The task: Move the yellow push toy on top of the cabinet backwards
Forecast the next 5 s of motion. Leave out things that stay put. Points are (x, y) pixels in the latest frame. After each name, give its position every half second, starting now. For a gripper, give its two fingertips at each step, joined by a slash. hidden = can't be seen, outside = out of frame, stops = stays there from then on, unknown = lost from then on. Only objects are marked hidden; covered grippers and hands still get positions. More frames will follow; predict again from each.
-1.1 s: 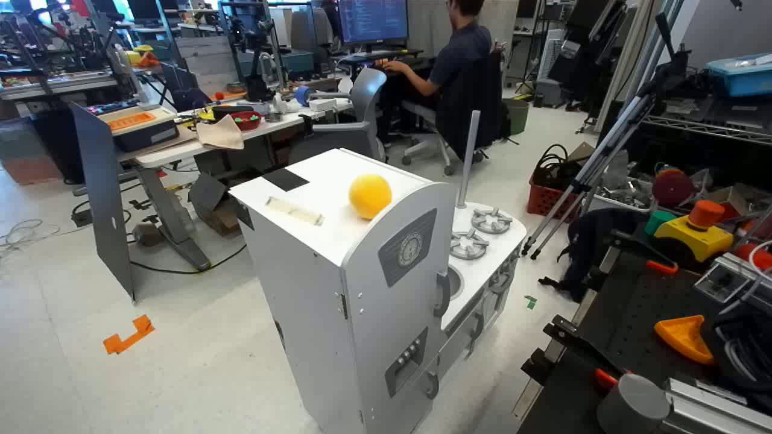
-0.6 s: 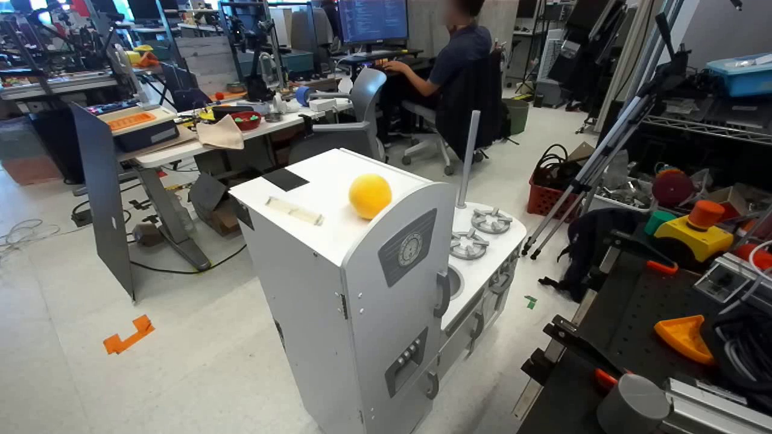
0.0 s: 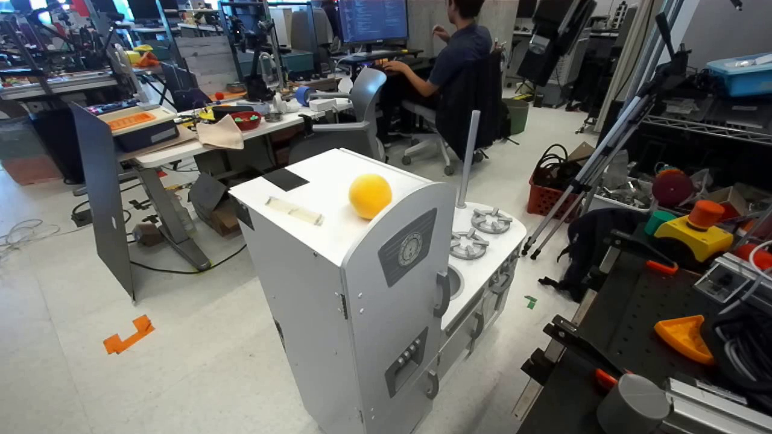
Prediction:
yellow plush ball: (370, 197) (370, 197) (370, 197) (370, 197) (370, 197) (371, 196) (372, 187) (360, 147) (354, 121) (349, 127) (346, 145)
gripper: (538, 84)/(527, 79) (474, 80)/(452, 77) (422, 108)/(392, 114) (394, 144)/(361, 155) (396, 177)/(363, 191) (395, 193)/(363, 208) (380, 198)/(365, 206) (359, 150)/(350, 154) (355, 126)/(346, 128) (350, 134)/(341, 136) (349, 156)/(340, 159)

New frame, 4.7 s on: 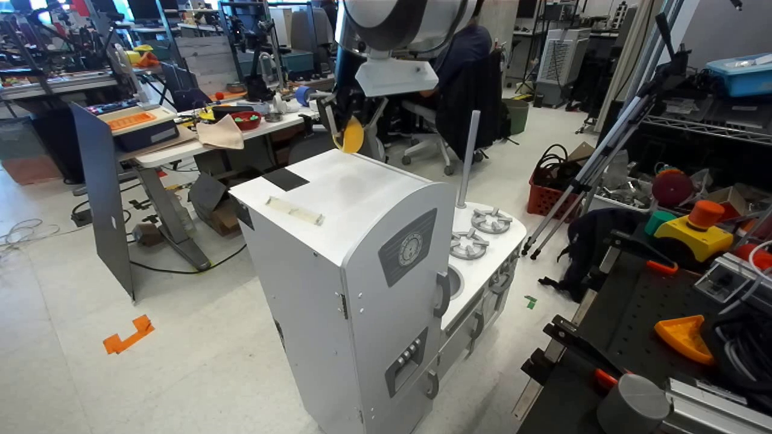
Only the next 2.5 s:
yellow plush ball: (347, 134) (345, 149) stops
gripper: (350, 142)/(341, 145) (348, 156)/(339, 158) (352, 154)/(329, 161) (355, 150)/(318, 162) (355, 139)/(318, 152) (368, 123)/(332, 139)

